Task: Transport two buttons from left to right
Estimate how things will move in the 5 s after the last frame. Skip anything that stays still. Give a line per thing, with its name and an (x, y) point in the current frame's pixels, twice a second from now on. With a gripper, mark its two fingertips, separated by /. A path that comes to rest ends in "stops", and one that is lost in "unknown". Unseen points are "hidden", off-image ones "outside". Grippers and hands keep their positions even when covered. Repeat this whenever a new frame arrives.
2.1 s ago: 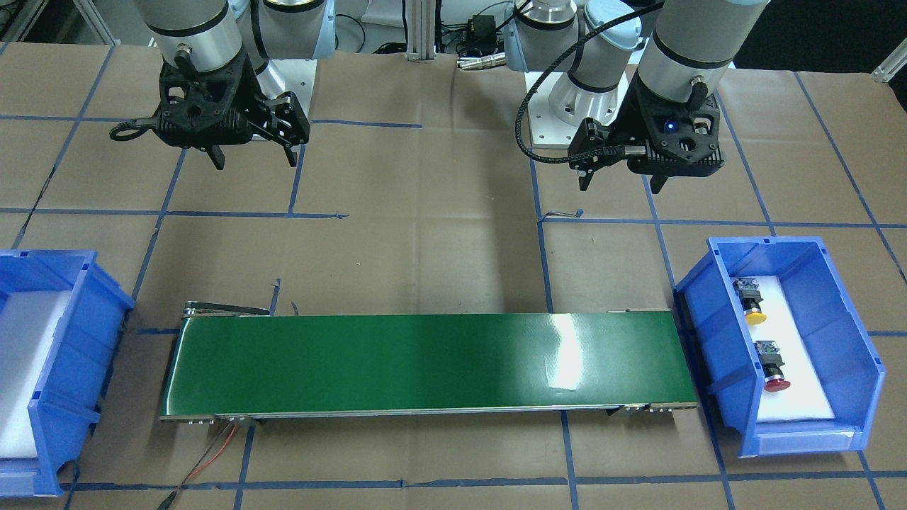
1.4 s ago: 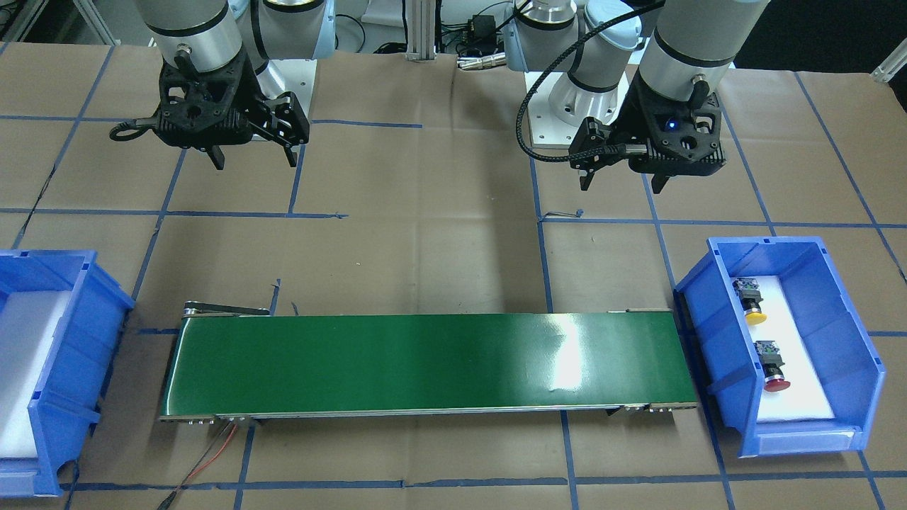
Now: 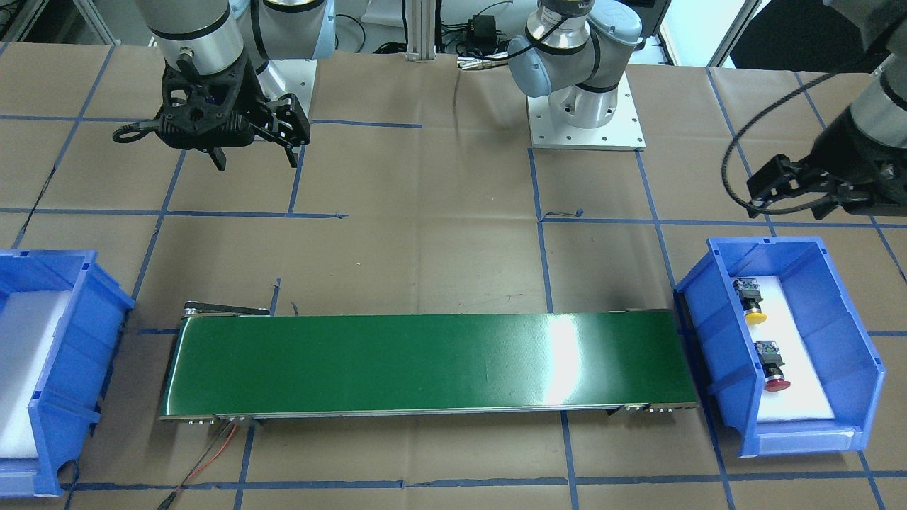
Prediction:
yellow push button: (750, 300) (750, 300) (750, 300) (750, 300) (750, 300) (752, 299) (755, 298) (770, 292) (820, 273) (826, 267) (733, 290)
robot's left gripper: (806, 215)/(745, 213) (851, 244)/(796, 245) (834, 284)/(781, 285) (804, 304)/(753, 304) (785, 313)/(737, 313) (773, 314)/(726, 314) (758, 314)/(732, 314) (770, 310)/(753, 310) (832, 285)/(812, 285) (845, 281)/(824, 281) (749, 305)/(726, 304)

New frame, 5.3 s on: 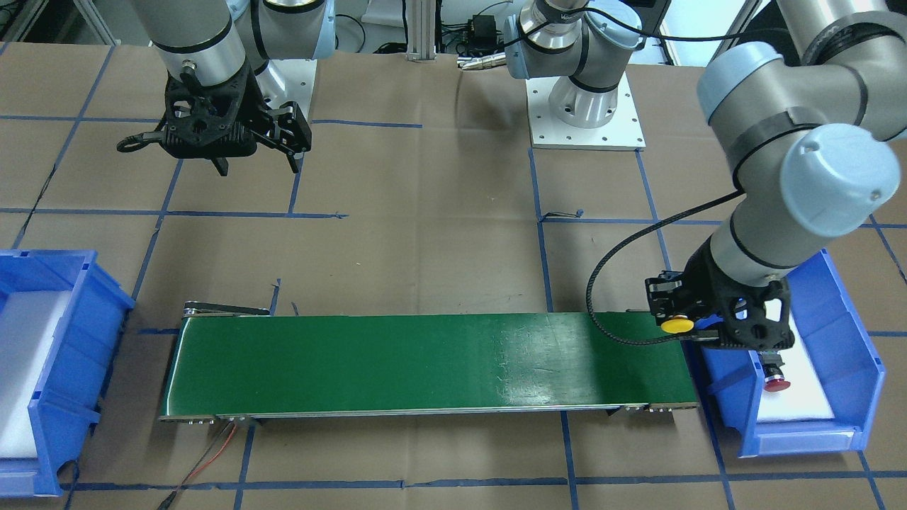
yellow push button: (673, 306) (655, 323) (637, 339) (619, 356) (605, 357) (592, 357) (578, 357) (564, 358) (550, 358) (537, 358) (523, 358)
robot's left gripper: (684, 319)/(661, 318) (647, 347)/(627, 347) (634, 364)/(615, 365) (649, 367)/(608, 368) (683, 345)/(622, 348) (699, 302)/(634, 304) (762, 307)/(699, 309) (830, 312)/(771, 313) (845, 328)/(788, 329) (831, 348)/(777, 350) (810, 365)/(760, 366)

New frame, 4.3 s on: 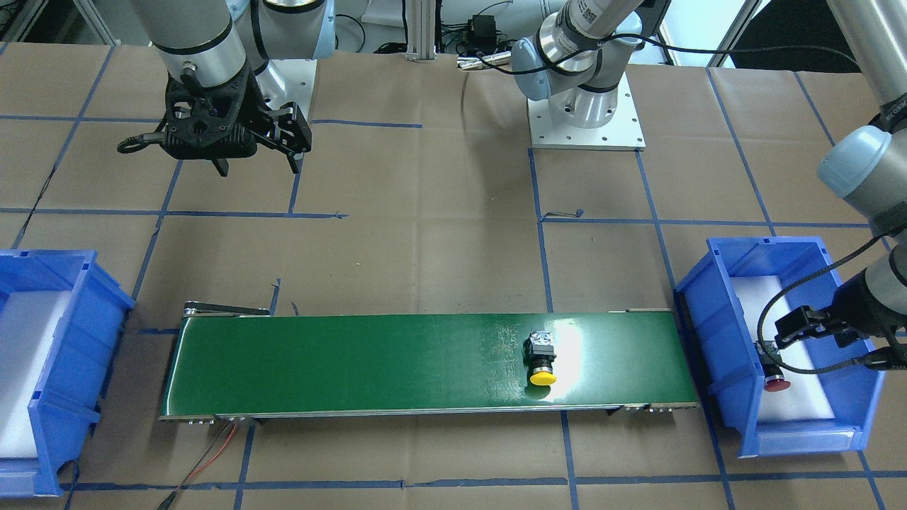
yellow push button: (541, 358) (527, 358) (515, 358) (501, 359) (487, 359) (473, 360) (458, 360) (443, 360) (429, 360) (415, 360) (400, 361)
red push button: (771, 366) (771, 366) (771, 366) (779, 362) (789, 358) (791, 350) (769, 333) (747, 316) (710, 308) (664, 317) (642, 339)
robot's left gripper: (836, 341)/(780, 343) (818, 360)/(766, 362) (799, 370)/(750, 371) (790, 370)/(754, 371) (786, 372)/(764, 372) (806, 347)/(782, 347) (825, 295)/(799, 295) (787, 303)/(762, 304) (709, 312)/(683, 313) (669, 319)/(644, 321) (647, 334)/(623, 336)
robot's right gripper: (295, 171)/(230, 174) (295, 171)/(230, 174) (295, 177)/(230, 180) (296, 185)/(232, 187) (298, 211)/(234, 214) (297, 229)/(233, 232) (298, 241)/(234, 244) (301, 264)/(237, 267) (303, 279)/(240, 283) (304, 287)/(241, 291) (305, 290)/(243, 294)

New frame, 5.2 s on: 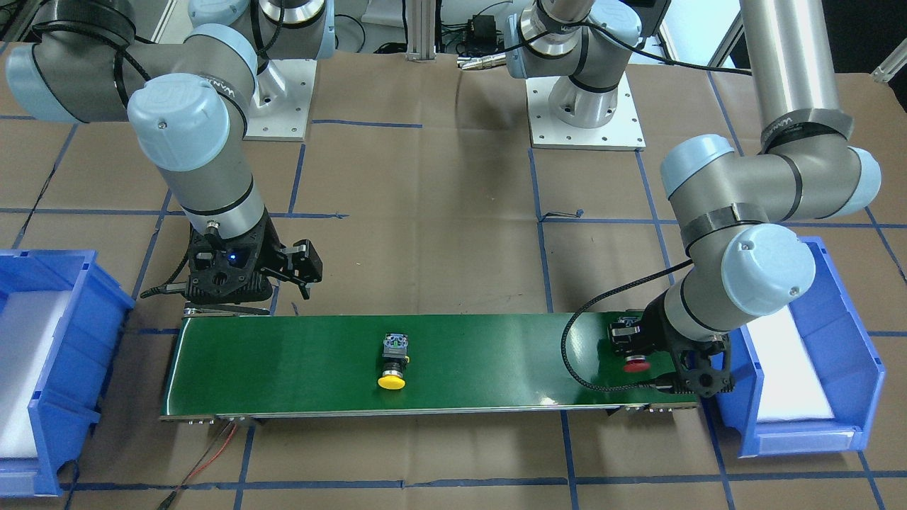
yellow push button: (394, 361) (379, 361) (364, 361) (348, 361) (333, 362) (317, 362) (302, 363) (278, 360) (230, 346) (184, 333) hidden
red push button: (633, 347) (626, 354) (619, 362) (611, 369) (597, 370) (582, 371) (567, 371) (553, 371) (538, 372) (524, 373) (510, 373)
robot's left gripper: (642, 346)/(619, 347) (643, 365)/(619, 364) (653, 369)/(615, 369) (680, 355)/(623, 356) (691, 277)/(629, 278) (672, 198)/(609, 202) (654, 191)/(590, 193) stops
robot's right gripper: (306, 295)/(243, 299) (309, 325)/(247, 329) (306, 340)/(245, 344) (296, 348)/(235, 351) (294, 353)/(234, 354) (307, 354)/(249, 352) (329, 356)/(274, 351) (321, 364)/(270, 359) (284, 360)/(258, 357) (211, 332)/(180, 330) (15, 301)/outside

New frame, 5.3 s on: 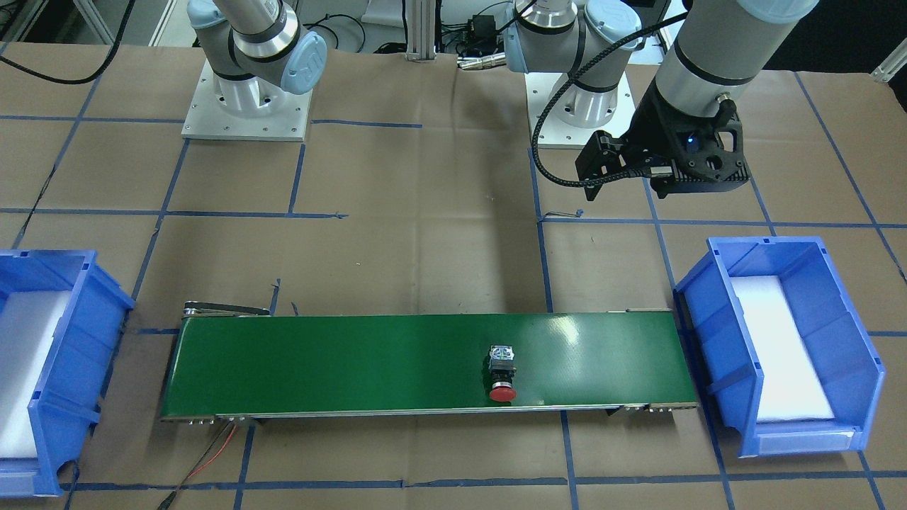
red push button: (502, 373) (487, 373) (472, 373) (458, 374) (443, 374) (429, 374) (412, 375) (398, 375) (384, 375) (370, 376) (356, 377)
robot's right gripper: outside (15, 328)/outside (57, 325)/(29, 327) (70, 325)/(41, 327) (72, 326)/(25, 330) (36, 313)/outside outside (56, 312)/outside (190, 303)/(116, 300) (257, 294)/(187, 287) (261, 295)/(191, 288)

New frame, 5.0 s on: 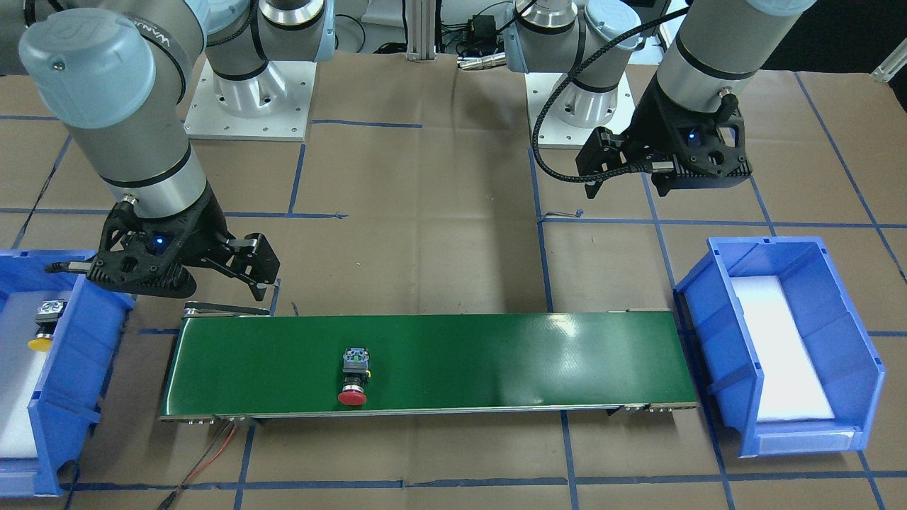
red push button: (354, 377) (340, 377) (326, 377) (312, 377) (297, 378) (282, 379) (255, 375) (208, 362) (54, 343) hidden hidden
robot's right gripper: (261, 295)/(191, 288) (264, 301)/(195, 295) (277, 332)/(212, 325) (291, 358)/(229, 353) (305, 373)/(246, 369) (310, 373)/(253, 369) (298, 373)/(253, 372) (249, 360)/(221, 360) (89, 335)/(55, 336) outside outside

